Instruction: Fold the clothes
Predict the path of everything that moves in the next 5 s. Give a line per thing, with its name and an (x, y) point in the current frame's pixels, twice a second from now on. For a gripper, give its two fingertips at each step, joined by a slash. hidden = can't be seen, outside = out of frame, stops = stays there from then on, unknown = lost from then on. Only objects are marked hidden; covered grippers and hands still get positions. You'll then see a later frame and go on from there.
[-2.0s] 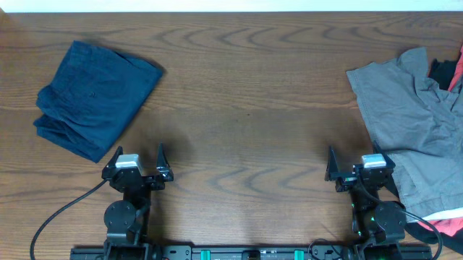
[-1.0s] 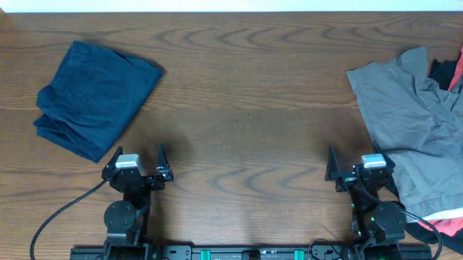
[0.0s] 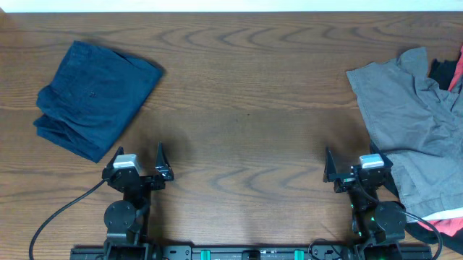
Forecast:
grey shorts: (420, 130) (420, 130) (420, 130) (420, 130) (420, 130) (421, 130) (413, 121) (392, 109) (382, 109) stops
robot's left gripper: (124, 148)/(161, 145) (121, 144)/(160, 141) (128, 146)/(165, 142) (132, 156)/(168, 151) (132, 156)/(168, 151) (132, 156)/(168, 151) (132, 155)/(168, 150) (132, 151)/(168, 146) (132, 151)/(168, 144) (133, 150)/(166, 137) (133, 151)/(166, 136)
robot's right gripper: (327, 149)/(368, 142) (332, 145)/(373, 140) (336, 127)/(376, 123) (343, 114)/(380, 115) (358, 120)/(386, 123) (381, 129)/(382, 129) (396, 62)/(396, 62) (300, 52)/(305, 52) (278, 50)/(299, 52) (307, 140)/(337, 135) (304, 171)/(326, 167)

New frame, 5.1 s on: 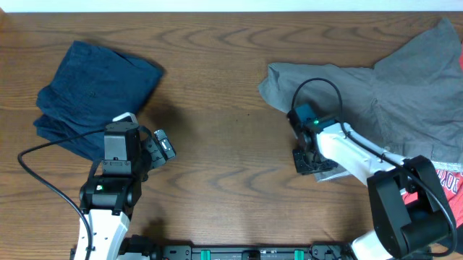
grey shorts: (381, 108) (350, 113) (310, 123) (284, 128) (262, 126) (240, 125) (228, 123) (221, 120) (215, 118) (215, 118) (212, 121)
robot's left gripper: (133, 151)/(166, 136) (133, 151)/(166, 136) (134, 151)/(166, 136) (172, 162)/(201, 149) (200, 167)/(219, 160) (177, 121)/(177, 121) (117, 120)/(155, 109) (162, 185)/(192, 165) (170, 199)/(194, 172) (171, 194)/(181, 181) (168, 190)/(169, 189)
robot's right gripper: (308, 169)/(316, 167) (280, 163)/(280, 163) (214, 159)/(230, 149) (279, 123)/(315, 124) (321, 131)/(357, 141) (333, 135)/(369, 148) (333, 137)/(369, 149) (333, 136)/(369, 148) (334, 136)/(370, 149) (333, 133)/(366, 153) (325, 148)/(356, 168)

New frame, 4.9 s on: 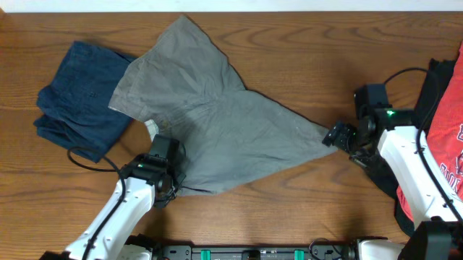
grey shorts: (213, 119) (208, 127) (205, 131) (209, 130) (234, 122) (258, 115) (259, 108) (301, 34) (301, 54) (279, 101) (271, 132)
robot's left gripper: (170, 188)/(171, 186) (162, 200)/(163, 199) (161, 202)/(161, 202) (160, 189)/(160, 188) (154, 143)/(155, 143) (138, 119)/(139, 119) (162, 49)/(163, 48) outside (188, 57)/(189, 57) (195, 154)/(196, 154) (191, 198)/(192, 198)
robot's right gripper: (329, 144)/(360, 164) (310, 156)/(336, 178) (310, 157)/(316, 163) (313, 168)/(313, 168) (333, 128)/(333, 129) (386, 103)/(388, 104) (405, 60)/(405, 60) outside (416, 71)/(416, 71) (390, 141)/(390, 141) (400, 150)/(400, 150)

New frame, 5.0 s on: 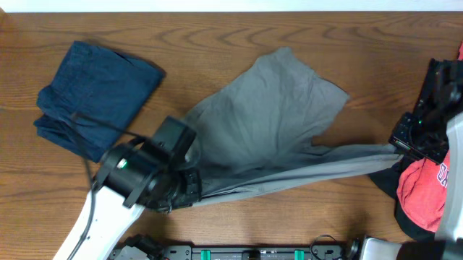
grey shorts: (271, 132) (273, 117) (263, 117) (260, 117) (258, 118) (258, 118) (255, 118) (265, 148) stops
robot's left gripper: (191, 198)/(192, 198) (182, 166)/(183, 165) (171, 147)/(172, 146) (150, 156)/(176, 135) (154, 167)/(177, 148) (181, 167)/(197, 155) (185, 177)/(201, 166) (176, 199)/(195, 189) (166, 184)/(190, 172) (162, 166)/(185, 151) (163, 168)/(186, 153)
robot's right gripper: (400, 150)/(400, 150) (366, 60)/(366, 60) (330, 63)/(333, 63) (308, 43)/(338, 47) (320, 87)/(343, 92) (314, 106)/(336, 111) (318, 121)/(318, 121) (341, 163)/(343, 164) (331, 131)/(361, 141) (329, 133)/(356, 141) (336, 120)/(336, 120)

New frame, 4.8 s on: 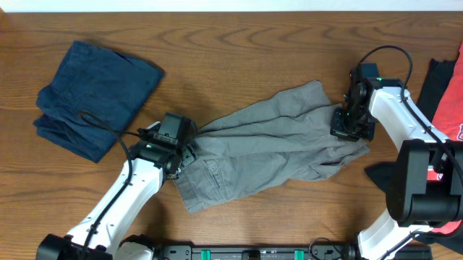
robot's left gripper: (163, 168)/(186, 153) (163, 169)/(186, 155) (162, 172)/(186, 158) (162, 173)/(186, 158) (162, 173)/(186, 158) (162, 173)/(186, 158) (162, 173)/(185, 159) (162, 173)/(185, 159) (161, 174)/(185, 160) (159, 176)/(184, 162) (172, 172)/(196, 160)
robot's right gripper: (340, 138)/(340, 138) (331, 103)/(343, 106) (336, 129)/(361, 133) (334, 136)/(345, 138) (345, 145)/(352, 147) (345, 128)/(367, 133) (328, 150)/(350, 155) (335, 154)/(335, 154) (340, 108)/(346, 110) (331, 119)/(350, 126) (314, 139)/(321, 140)

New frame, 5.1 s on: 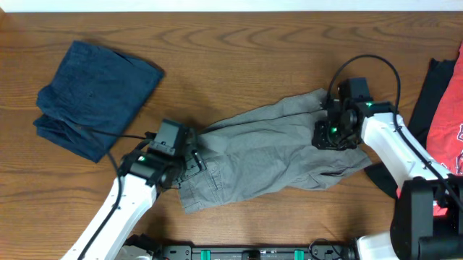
robot's left gripper: (175, 174)/(200, 161) (190, 151)/(213, 140) (186, 136)/(208, 124) (186, 151)/(208, 138) (186, 153)/(208, 140) (184, 140)/(209, 130) (171, 173)/(201, 156) (173, 181)/(202, 164) stops
robot's right gripper: (313, 142)/(320, 143) (308, 99)/(316, 100) (317, 140)/(324, 142) (323, 145)/(331, 147) (321, 83)/(331, 86) (333, 111)/(346, 116) (333, 123)/(347, 126) (320, 129)/(338, 131) (322, 110)/(339, 113) (321, 102)/(321, 102) (335, 93)/(349, 101)

